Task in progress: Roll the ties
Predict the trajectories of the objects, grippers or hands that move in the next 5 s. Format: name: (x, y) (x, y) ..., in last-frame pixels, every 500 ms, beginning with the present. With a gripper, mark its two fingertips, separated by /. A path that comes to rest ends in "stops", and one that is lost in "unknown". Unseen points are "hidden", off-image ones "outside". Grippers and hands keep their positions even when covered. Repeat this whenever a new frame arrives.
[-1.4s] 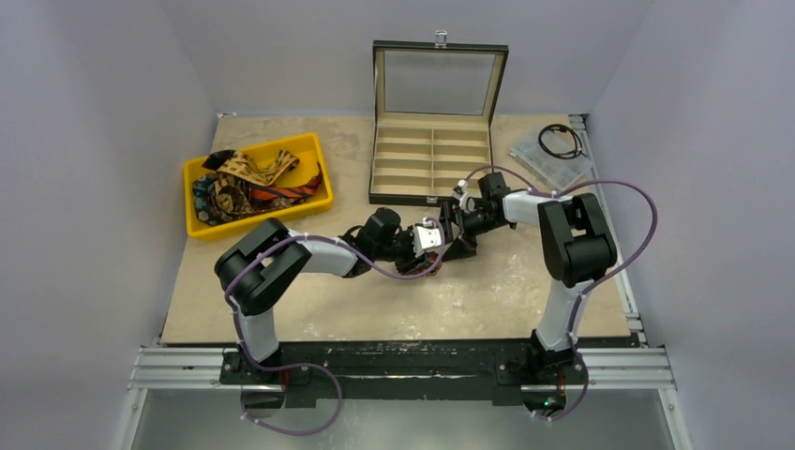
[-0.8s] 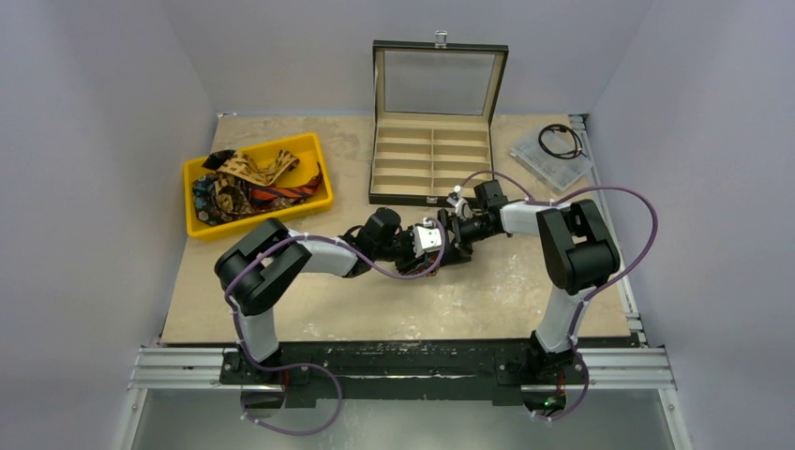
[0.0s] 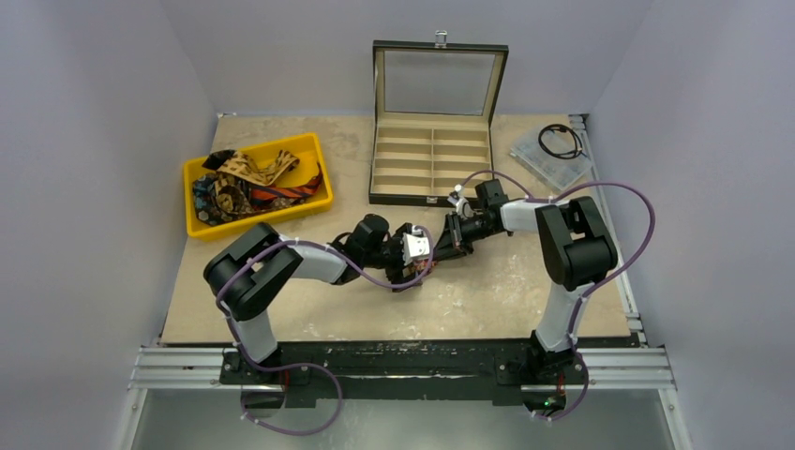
rolled patterned tie: (422, 261) (424, 260) (426, 259) (427, 259) (427, 259) (427, 259) (427, 259) (428, 260) (432, 250) (449, 208) (470, 159)
robot's left gripper: (417, 252)/(422, 282) (424, 252)/(428, 270) (425, 257)/(428, 269) (425, 257)/(427, 269) (425, 258)/(427, 269) (426, 258)/(428, 269) (425, 258)/(427, 269) (422, 251)/(428, 275) (419, 250)/(426, 282) (384, 233)/(393, 265) (362, 238)/(377, 267)
robot's right gripper: (430, 260)/(430, 260) (432, 259)/(432, 259) (429, 258)/(434, 261) (429, 255)/(442, 262) (424, 249)/(439, 258) (422, 253)/(430, 258) (427, 258)/(428, 259) (428, 259)/(429, 260) (430, 256)/(432, 257) (456, 201)/(457, 199) (476, 150)/(477, 147)

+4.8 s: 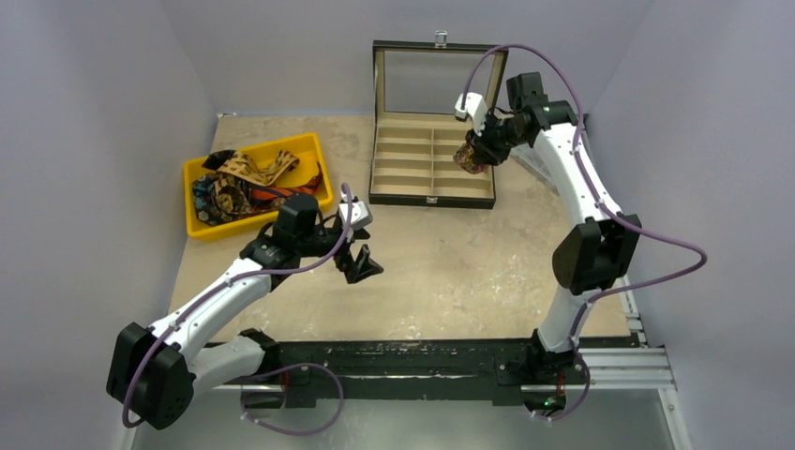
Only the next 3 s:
robot's left gripper: (370, 238)/(383, 268) (358, 242)/(374, 270) (358, 243)/(373, 271) (357, 246)/(373, 273) (356, 245)/(372, 272) (350, 226)/(372, 248) (308, 190)/(337, 198)
robot's right gripper: (475, 158)/(477, 155) (476, 159)/(477, 156) (474, 166)/(474, 163) (471, 175)/(470, 163) (470, 175)/(470, 149) (461, 158)/(467, 126) (471, 147)/(500, 130)

